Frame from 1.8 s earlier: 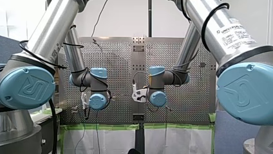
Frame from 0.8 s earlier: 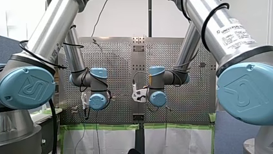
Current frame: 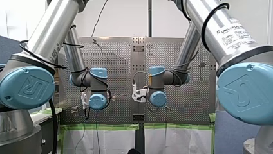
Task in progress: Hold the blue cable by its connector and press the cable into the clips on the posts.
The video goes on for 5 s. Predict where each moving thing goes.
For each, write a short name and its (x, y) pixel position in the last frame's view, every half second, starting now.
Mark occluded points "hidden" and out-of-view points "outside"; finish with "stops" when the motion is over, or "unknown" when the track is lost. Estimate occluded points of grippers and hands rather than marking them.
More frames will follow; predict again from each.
blue cable: (105, 114) (105, 114) (105, 114) (105, 116) (104, 117) (104, 117) (104, 117) (103, 117) (100, 113) (96, 108) (99, 100)
robot's left gripper: (107, 94) (107, 94) (107, 94) (107, 94) (107, 98) (107, 98) (107, 98) (106, 97) (96, 98) (99, 87) (100, 73)
robot's right gripper: (145, 91) (145, 91) (145, 91) (145, 91) (144, 93) (143, 98) (143, 98) (142, 99) (140, 92) (138, 81) (135, 65)

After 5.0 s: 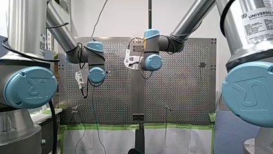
blue cable: (99, 100) (100, 92) (100, 88) (100, 85) (98, 82) (90, 81) (91, 82) (93, 83) (93, 83) (91, 83) (90, 82)
robot's left gripper: (100, 73) (100, 57) (99, 53) (97, 44) (94, 42) (89, 43) (89, 43) (87, 44) stops
robot's right gripper: (135, 65) (135, 60) (135, 56) (133, 51) (128, 45) (126, 38) (123, 38) stops

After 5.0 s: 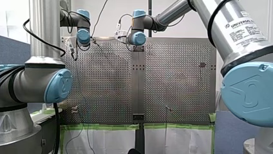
blue cable: (90, 82) (92, 83) (94, 84) (95, 84) (95, 84) (96, 84) stops
robot's left gripper: (85, 43) (86, 44) (85, 44) (87, 46) (87, 47) (87, 48) (86, 49) (84, 48) (87, 47) (87, 40) (91, 41)
robot's right gripper: (122, 39) (126, 41) (128, 43) (131, 46) (133, 45) stops

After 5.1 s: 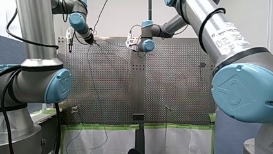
robot's left gripper: (91, 40) (91, 39) (92, 40) (91, 40) (91, 40) (95, 38) (103, 40) (102, 42) (104, 40) (105, 40) (105, 42)

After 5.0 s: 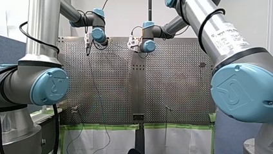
blue cable: (99, 84) (99, 84) (99, 85) (98, 85) (97, 83) (95, 81) (93, 79) (92, 80) (93, 83) (93, 84) (94, 85)
robot's left gripper: (105, 42) (105, 42) (106, 41) (107, 44) (109, 50) (112, 64) (115, 76) (116, 78) (119, 89) (120, 93) (128, 98)
robot's right gripper: (135, 49) (135, 49) (135, 49) (135, 51) (136, 58) (135, 64) (139, 71) (140, 89) (145, 101) (149, 108) (158, 115)

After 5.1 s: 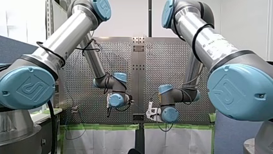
blue cable: (94, 86) (96, 87) (98, 88) (102, 90) (106, 91) (108, 91) (108, 91) stops
robot's left gripper: (130, 99) (137, 106) (145, 112) (146, 117) (152, 123) (157, 117) (161, 109) (163, 112) (162, 109) stops
robot's right gripper: (160, 117) (168, 119) (175, 114) (181, 113) (188, 112) (189, 112) (189, 112) (190, 115) (190, 113) (189, 112) (190, 108)

